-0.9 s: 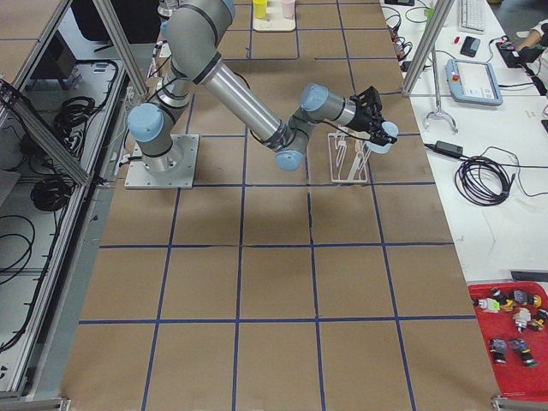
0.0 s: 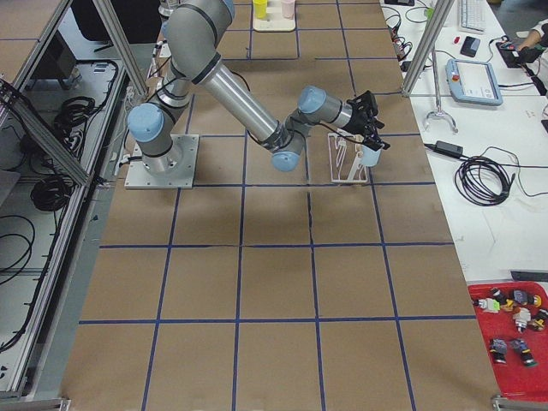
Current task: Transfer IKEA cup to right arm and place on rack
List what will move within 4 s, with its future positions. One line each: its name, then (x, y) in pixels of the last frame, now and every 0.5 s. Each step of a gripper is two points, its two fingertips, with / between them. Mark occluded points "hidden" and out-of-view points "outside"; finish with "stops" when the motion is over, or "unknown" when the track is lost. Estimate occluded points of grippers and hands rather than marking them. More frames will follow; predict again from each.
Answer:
robot's right gripper: (385, 129)/(389, 148) (386, 123)/(391, 142) (371, 115)/(375, 136) (346, 89)/(348, 110) (308, 66)/(310, 85) (291, 46)/(291, 64) stops

